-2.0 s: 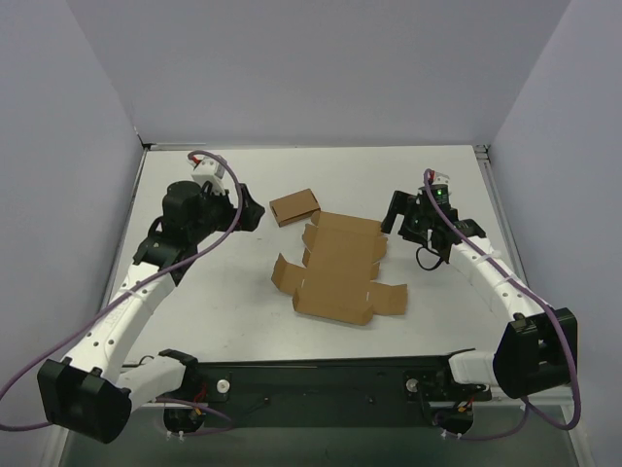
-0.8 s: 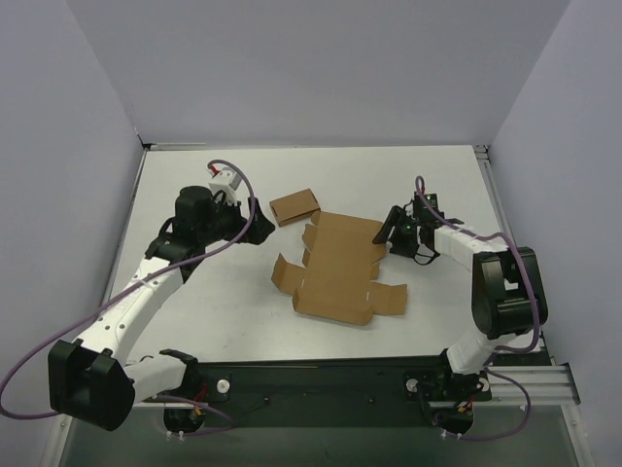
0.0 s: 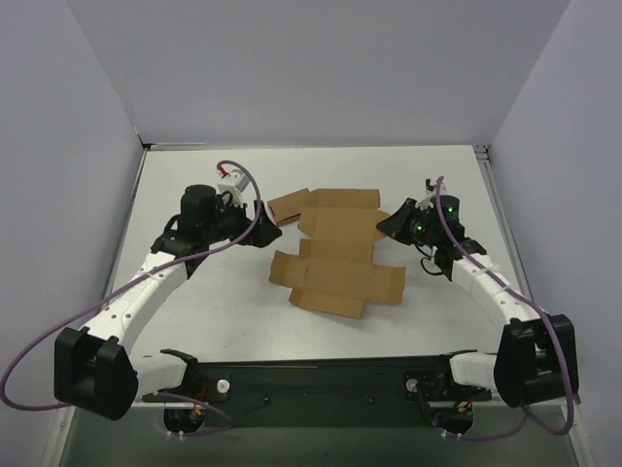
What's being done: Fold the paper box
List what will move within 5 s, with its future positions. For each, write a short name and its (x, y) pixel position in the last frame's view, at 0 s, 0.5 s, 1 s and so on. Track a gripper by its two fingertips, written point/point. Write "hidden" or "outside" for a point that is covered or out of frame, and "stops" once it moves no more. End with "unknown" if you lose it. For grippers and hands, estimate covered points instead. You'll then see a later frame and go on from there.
large brown cardboard box blank: (338, 255) (342, 233) (353, 214) (349, 210) (346, 210) (342, 208) (326, 210) (320, 237) (330, 269) (335, 283) (336, 285)
robot's left gripper: (257, 225)/(280, 231) (258, 223)/(280, 228) (266, 259)/(283, 257) (299, 271)/(311, 264) (313, 264)/(320, 257) (317, 253)/(319, 251) (282, 232)/(282, 232) (284, 246)/(284, 246) (290, 264)/(290, 264) (294, 272)/(294, 272) (295, 274)/(295, 274)
robot's right gripper: (378, 225)/(381, 227) (385, 213)/(388, 213) (400, 197)/(403, 198) (395, 201)/(398, 202) (395, 203)/(398, 205) (395, 206)/(397, 208) (399, 207)/(425, 216) (355, 214)/(381, 199) (305, 241)/(320, 215) (300, 242)/(312, 217) (301, 234)/(308, 219)

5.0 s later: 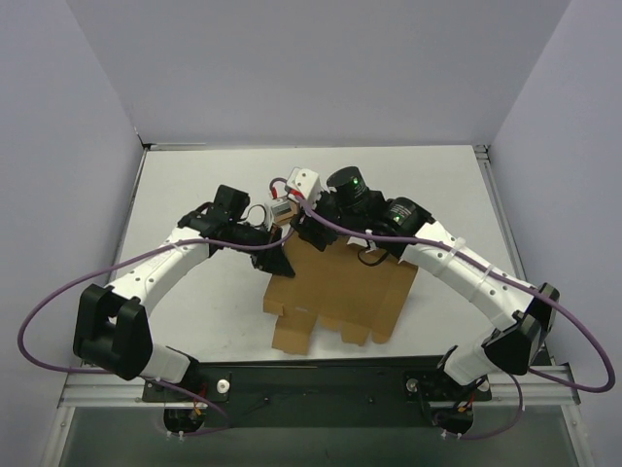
large brown cardboard box blank: (336, 285) (333, 288) (327, 276) (320, 286) (315, 288) (315, 288) (316, 289) (319, 303) (319, 318) (312, 321) (309, 323)
robot's left gripper: (295, 273)/(295, 273) (270, 234)/(281, 245) (253, 202)/(272, 214) (273, 230)/(291, 239) (275, 243)/(289, 246) (277, 241)/(286, 244) (281, 238)/(281, 238) (294, 246)/(294, 246) (298, 262)/(298, 262) (296, 258)/(296, 258) (293, 257)/(293, 257)
robot's right gripper: (300, 235)/(309, 217) (323, 223)/(326, 219) (363, 205)/(367, 205) (361, 236)/(364, 236) (356, 235)/(359, 234) (356, 235)/(359, 234) (357, 237)/(361, 237) (351, 241)/(375, 230) (342, 240)/(363, 242) (331, 254)/(341, 275) (337, 250)/(339, 276)

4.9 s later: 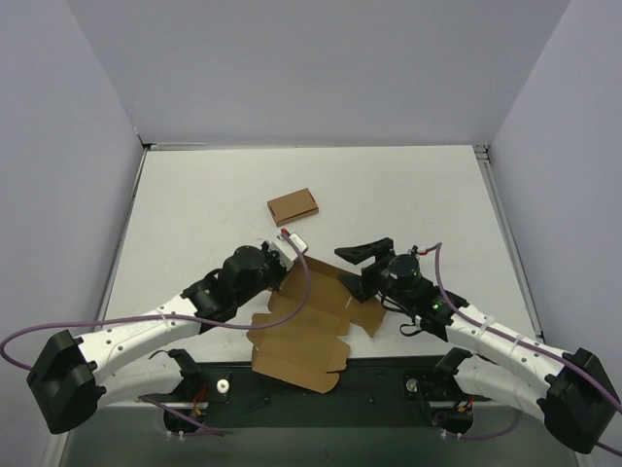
large brown cardboard box blank: (309, 322) (309, 325) (316, 322) (334, 301) (331, 291) (331, 294) (334, 294) (339, 291) (344, 290) stops
robot's left gripper: (293, 258)/(293, 258) (294, 261)/(294, 261) (294, 262)/(294, 262) (283, 244)/(305, 269) (266, 226)/(291, 241) (243, 259)/(270, 261) (240, 294)/(265, 292) (269, 296)/(286, 299) (289, 296)/(302, 301) (290, 277)/(306, 291) (290, 285)/(306, 302)
robot's right gripper: (337, 250)/(340, 276) (331, 254)/(332, 279) (324, 262)/(325, 271) (320, 256)/(320, 260) (316, 260)/(318, 263) (318, 261)/(319, 264) (321, 261)/(322, 263) (322, 261)/(323, 263) stops

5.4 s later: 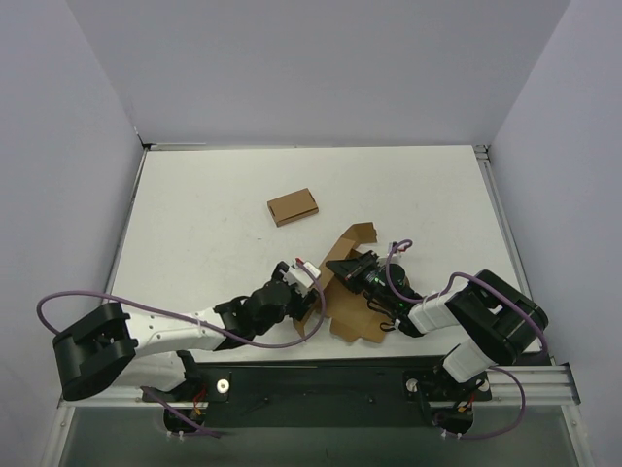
large brown cardboard box blank: (345, 290) (346, 290) (346, 291) (348, 291) (352, 292) (354, 293) (356, 294) (360, 296) (363, 297) (368, 297) (374, 298)
robot's left gripper: (295, 277)/(312, 293) (297, 274)/(318, 291) (258, 280)/(283, 286) (264, 310)/(285, 317) (289, 310)/(307, 320) (306, 300)/(321, 311) (309, 297)/(327, 308) (316, 297)/(335, 309) (316, 296)/(336, 306) (320, 291)/(339, 298) (329, 285)/(340, 290)
robot's right gripper: (327, 262)/(328, 264) (328, 262)/(329, 264) (329, 262)/(330, 265) (330, 262)/(331, 264) (332, 263)/(333, 265) (332, 263)/(333, 266) (333, 263)/(334, 265) (338, 265)/(339, 268) (344, 265)/(345, 268) (352, 264)/(353, 266) (360, 263)/(362, 266)

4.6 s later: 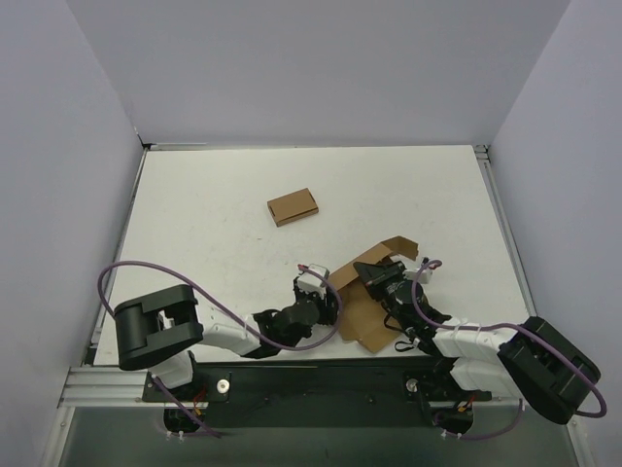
large brown cardboard box blank: (370, 297) (373, 298) (367, 298) (362, 297) (363, 301) (366, 301) (351, 300) (333, 297) (329, 296) stops
robot's left gripper: (323, 290)/(340, 296) (330, 283)/(337, 286) (324, 276)/(327, 278) (319, 276)/(322, 278) (321, 283)/(328, 287) (324, 281)/(327, 282) (317, 276)/(318, 277) (296, 271)/(297, 271) stops
robot's right gripper: (355, 263)/(357, 266) (362, 262)/(363, 265) (359, 264)/(361, 268) (353, 262)/(355, 265) (354, 268)/(355, 271) (358, 267)/(360, 270) (356, 266)/(366, 277) (372, 272)/(393, 279) (376, 282)/(403, 285) (381, 282)/(407, 284) (386, 287)/(390, 287)

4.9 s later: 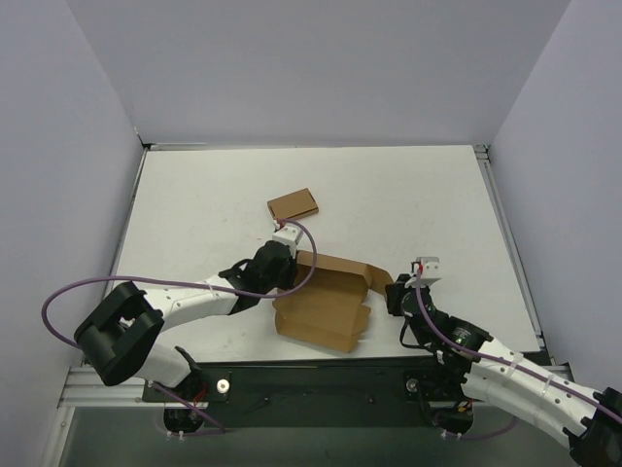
large brown cardboard box blank: (327, 299) (320, 297) (315, 296) (315, 295) (313, 290) (316, 278) (317, 269) (306, 278) (305, 279) (308, 280) (312, 281)
robot's left gripper: (294, 271)/(295, 271) (287, 262)/(288, 262) (286, 259)/(287, 260) (289, 264)/(290, 264) (282, 270)/(295, 273) (275, 261)/(295, 266) (276, 250)/(298, 256) (275, 237)/(296, 244) (282, 240)/(297, 246) (290, 242)/(292, 243) (295, 245)/(296, 246)
robot's right gripper: (387, 286)/(391, 286) (379, 290)/(383, 290) (378, 291)/(382, 291) (377, 290)/(381, 290) (377, 289)/(381, 289) (376, 288)/(380, 289) (373, 288)/(377, 288) (366, 292)/(370, 291) stops

